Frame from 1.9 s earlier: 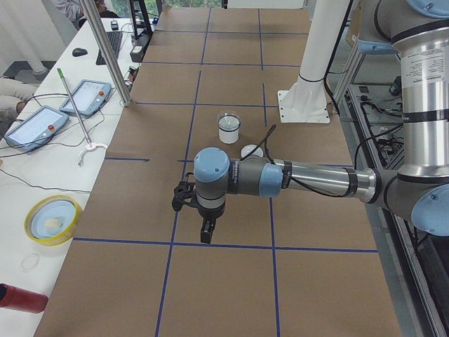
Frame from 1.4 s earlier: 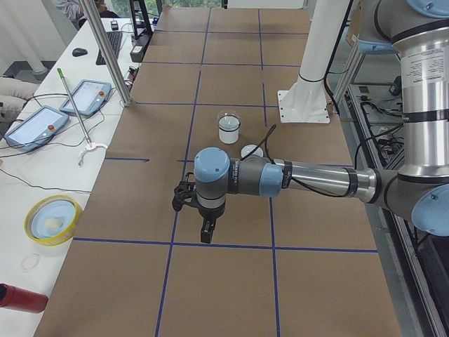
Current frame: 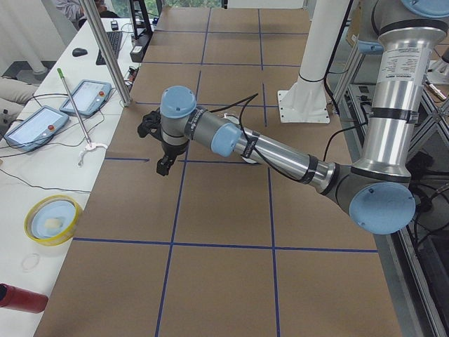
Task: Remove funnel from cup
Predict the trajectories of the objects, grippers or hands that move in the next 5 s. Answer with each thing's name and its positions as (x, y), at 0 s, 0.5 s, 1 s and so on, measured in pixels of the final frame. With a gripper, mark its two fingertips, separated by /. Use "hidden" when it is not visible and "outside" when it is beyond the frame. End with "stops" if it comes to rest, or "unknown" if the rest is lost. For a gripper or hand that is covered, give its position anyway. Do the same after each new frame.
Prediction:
clear glass funnel: (228, 121) (228, 121) (228, 121) (228, 121) (228, 121) (228, 121) (219, 111) (201, 101) (182, 110) (163, 125) (160, 129)
robot's left gripper: (169, 168)/(182, 149) (187, 135)/(193, 118) (210, 113)/(211, 98) (222, 117)/(222, 104) (225, 118)/(225, 109) (226, 113)/(226, 112) (218, 98)/(218, 97) (193, 92)/(192, 91) (163, 103)/(163, 102) (154, 118)/(154, 117) (156, 122)/(154, 119)

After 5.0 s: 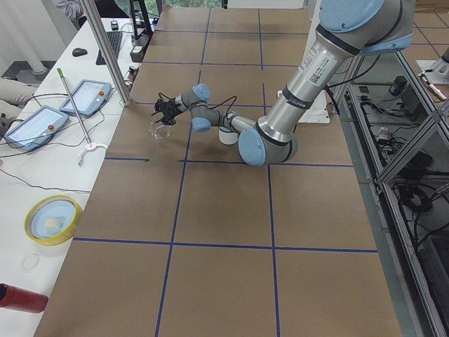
white round lid: hidden hidden hidden hidden (252, 153) (252, 153) (252, 153) (251, 149) (250, 143) (249, 137) (243, 127)
robot's left gripper: (157, 122)/(154, 118) (166, 117)/(160, 101) (190, 117)/(188, 101) (222, 134)/(223, 118) (247, 147)/(247, 132) (252, 157)/(252, 142) (253, 159)/(253, 144) (254, 155)/(253, 146) (253, 149)/(253, 143) (250, 139)/(250, 133) (246, 122)/(245, 116)

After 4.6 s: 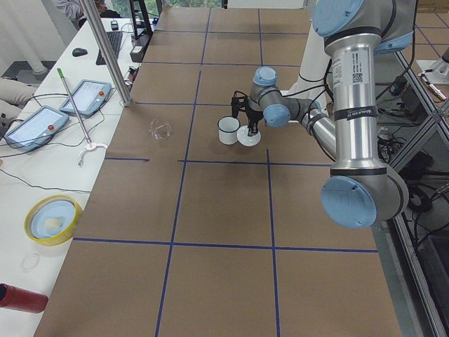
white round lid: (248, 136) (242, 125) (236, 115) (234, 118) (233, 120) (230, 121) (228, 121) stops
robot's left gripper: (250, 136)/(250, 130) (244, 117)/(243, 111) (236, 115)/(236, 110) (234, 119)/(234, 114) (234, 120)/(233, 115) (234, 120)/(233, 115) (229, 120)/(229, 115) stops

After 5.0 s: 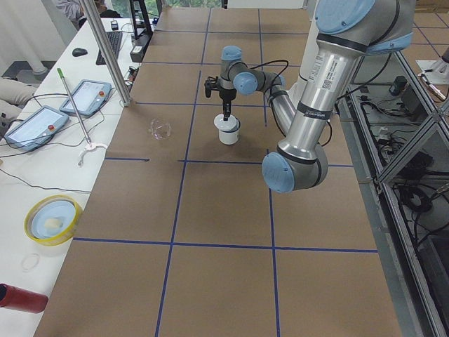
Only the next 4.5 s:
robot's left gripper: (226, 121)/(226, 116) (228, 121)/(228, 116) (230, 121)/(230, 116) (230, 122)/(230, 117) (230, 122)/(230, 117) (229, 122)/(229, 110) (211, 135)/(217, 121) (192, 188)/(203, 170) (212, 250)/(219, 225) (221, 264)/(226, 238)

